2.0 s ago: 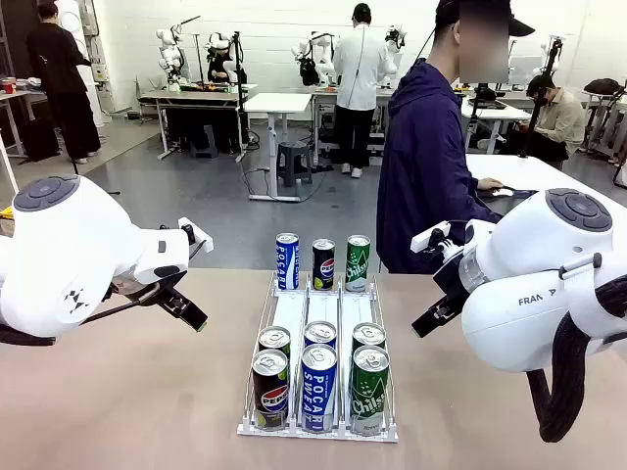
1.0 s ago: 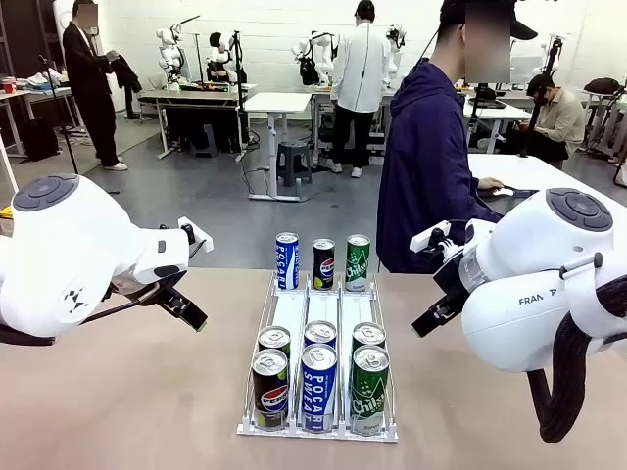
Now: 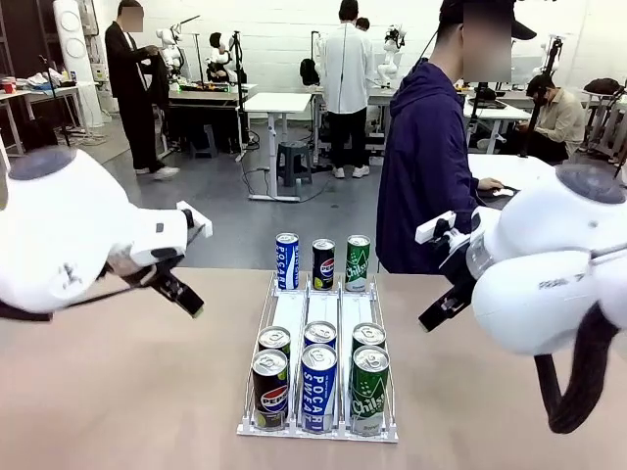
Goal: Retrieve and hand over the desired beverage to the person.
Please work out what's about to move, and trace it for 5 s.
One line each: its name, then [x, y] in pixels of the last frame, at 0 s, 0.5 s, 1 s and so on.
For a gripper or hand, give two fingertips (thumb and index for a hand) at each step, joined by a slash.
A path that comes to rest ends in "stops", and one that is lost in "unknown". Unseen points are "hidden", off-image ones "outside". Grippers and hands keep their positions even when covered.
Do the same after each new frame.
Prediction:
black serving tray: [533, 211] [533, 211] [533, 211] [533, 211] [535, 191] [522, 207] [477, 200] [424, 192] [350, 183] [338, 187] [331, 193]
hand on the left: outside [558, 229]/[554, 236] [558, 230]/[554, 236] [555, 226]/[554, 234] [546, 198]/[548, 209] [516, 210]/[515, 222] [435, 196]/[436, 210] [364, 182]/[367, 197] [286, 165]/[282, 183] [271, 169]/[266, 186] [258, 172]/[255, 190]
hand on the right: [498, 186]/[505, 186] [498, 186]/[505, 187] [498, 184]/[505, 187] [500, 182]/[499, 189] [505, 166]/[501, 175] [520, 177]/[515, 185] [499, 178]/[508, 189] [469, 178]/[480, 191] [410, 173]/[413, 186] [408, 175]/[407, 190] [407, 177]/[405, 196]
robot's left gripper: [197, 313]/[167, 290] [172, 200]/[139, 175] [171, 202]/[138, 178] [70, 175]/[65, 172] outside outside stops
robot's right gripper: [457, 305]/[424, 327] [496, 201]/[457, 227] [498, 181]/[458, 209] [601, 192]/[578, 198] outside outside stops

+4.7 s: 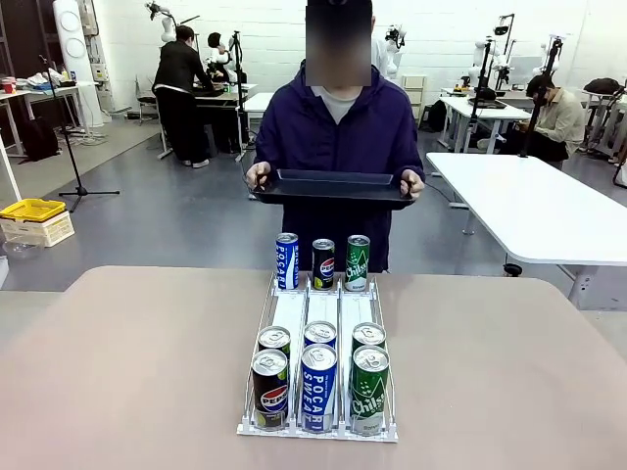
black serving tray: [333, 189] [329, 196] [320, 200] [313, 199] [316, 197] [322, 195] stops
green Chilsung Cider can: [357, 263] [357, 263] [357, 263] [357, 263] [357, 263] [357, 263] [357, 263] [359, 259] [363, 196] [366, 172] [365, 184]
hand on the left: [265, 170]/[260, 187] [254, 174]/[252, 193] [241, 178]/[241, 197] [232, 180]/[235, 197] [237, 177]/[241, 195] [250, 180]/[250, 196] [254, 179]/[252, 194] stops
hand on the right: [407, 175]/[405, 192] [408, 179]/[406, 198] [399, 180]/[398, 201] [388, 180]/[389, 199] [389, 179]/[389, 196] [382, 189]/[389, 205] [350, 217]/[374, 235] [349, 231]/[369, 249] [354, 165]/[375, 183] [356, 139]/[378, 158] [355, 152]/[377, 171]

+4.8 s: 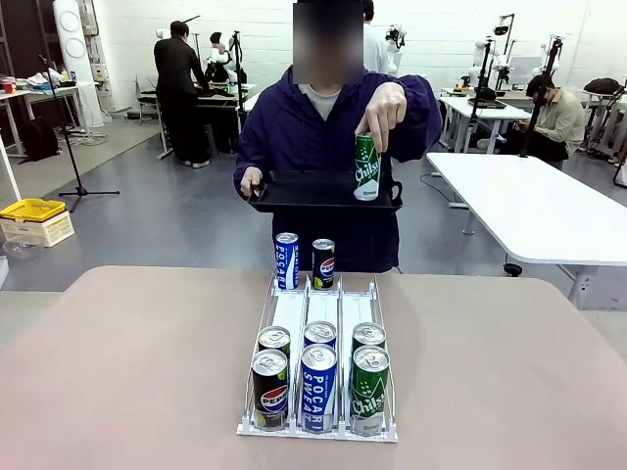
green Chilsung Cider can: [367, 166] [362, 211] [358, 255] [357, 263] stops
hand on the left: [257, 179]/[256, 194] [255, 179]/[253, 194] [254, 178]/[251, 194] [251, 180]/[248, 196] [245, 182]/[242, 199] [244, 183]/[242, 200] [250, 180]/[249, 196] [260, 177]/[256, 194] [263, 175]/[258, 192] stops
hand on the right: [357, 133]/[379, 152] [352, 181]/[374, 199] [347, 228]/[368, 246] [380, 186]/[401, 212] [387, 182]/[389, 203] [390, 181]/[388, 201] [396, 180]/[394, 198] [404, 179]/[401, 197] [404, 179]/[401, 197] outside outside
robot's right gripper: outside outside outside outside [578, 219]/[551, 214] [458, 258]/[402, 257] [456, 275]/[399, 272] [455, 272]/[398, 269] [435, 303]/[376, 302] [414, 344]/[354, 346] [411, 355]/[352, 355]

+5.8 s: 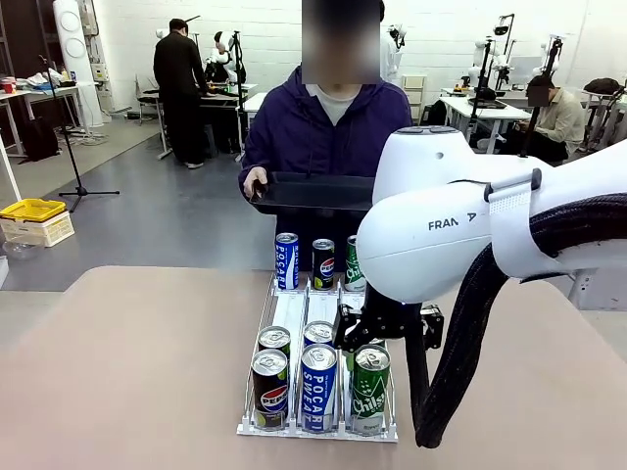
black serving tray: [327, 195] [326, 195] [326, 195] [328, 195] [330, 195] [332, 195] [333, 196] [324, 208] [317, 221] [312, 228] [313, 229]
green Chilsung Cider can: [369, 390] [372, 390] [372, 390] [372, 333] [371, 263] [370, 193] [363, 194] stops
green Chilsung Cider can: [367, 363] [367, 363] [367, 363] [368, 371] [369, 380] [369, 390] stops
hand on the left: [265, 180]/[258, 195] [264, 180]/[257, 195] [264, 180]/[257, 195] [266, 177]/[258, 194] [270, 173]/[260, 193] [273, 169]/[263, 192] [272, 169]/[262, 193] [254, 178]/[244, 204] [244, 190]/[232, 219] [239, 198]/[225, 228] [239, 198]/[226, 228]
hand on the right: outside outside outside outside outside [409, 176]/[406, 202] [410, 175]/[408, 203] [414, 181]/[409, 216] [410, 190]/[406, 229] [407, 195]/[402, 236] [409, 196]/[404, 238]
robot's right gripper: [409, 368]/[351, 368] [377, 373]/[369, 373] [379, 372]/[367, 372] [392, 363]/[357, 363] [418, 235]/[374, 234] [391, 172]/[354, 168] [383, 173]/[348, 169] stops

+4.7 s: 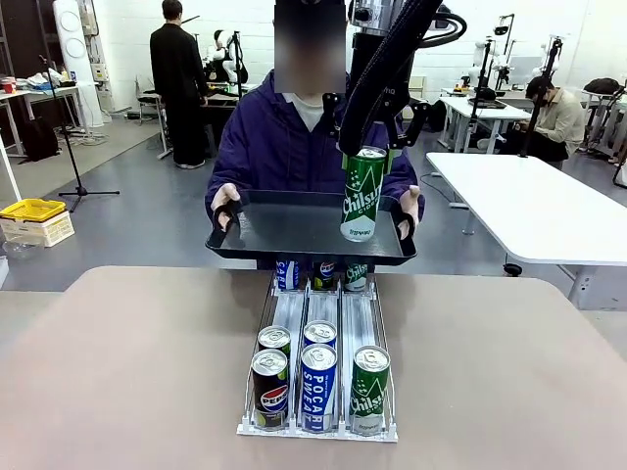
black serving tray: [312, 228] [313, 229] [315, 238] [315, 240] [315, 242] [315, 242] [316, 229] [320, 209] [323, 192] [324, 196] [324, 205]
green Chilsung Cider can: [363, 194] [364, 192] [364, 198] [367, 203] [367, 212] [366, 215] [366, 203] [365, 184] [363, 171] [360, 176] [360, 185]
hand on the left: [238, 198]/[224, 228] [240, 198]/[226, 228] [239, 204]/[224, 237] [238, 206]/[224, 239] [239, 209]/[224, 240] [240, 208]/[224, 240] [243, 198]/[229, 227] [248, 181]/[237, 208] [257, 169]/[247, 192] [265, 174]/[254, 195] [267, 183]/[256, 205]
hand on the right: [407, 195]/[402, 236] [410, 197]/[406, 239] [416, 205]/[411, 248] [416, 206]/[412, 249] [416, 209]/[411, 251] [414, 208]/[409, 251] [411, 198]/[407, 238] [408, 185]/[404, 217] [400, 176]/[397, 199] [395, 184]/[393, 202] [391, 191]/[392, 212]
robot's right gripper: [384, 173]/[348, 169] [385, 172]/[350, 168] [383, 180]/[352, 177] [383, 187]/[354, 185] [383, 196]/[355, 195] [385, 198]/[351, 196] [390, 191]/[345, 190] [404, 158]/[350, 157] [420, 220]/[364, 216] stops

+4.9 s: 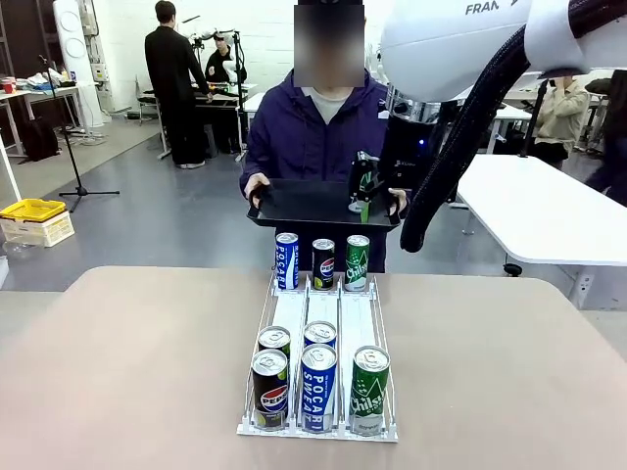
blue Pocari Sweat can: [287, 261] [287, 261] [287, 261] [287, 261] [287, 261] [286, 222] [285, 183] [285, 165] [286, 189] [288, 245] [290, 261]
hand on the left: [268, 182]/[257, 205] [263, 186]/[256, 205] [277, 197]/[264, 213] [290, 212]/[272, 225] [300, 241]/[277, 249] [299, 199]/[276, 209] [297, 157]/[274, 170] [297, 137]/[273, 152] [298, 162]/[275, 176] [300, 220]/[279, 234] [291, 213]/[269, 226]
robot's right gripper: [422, 225]/[366, 220] [422, 225]/[366, 221] [444, 195]/[390, 193] [623, 128]/[606, 121] outside outside stops

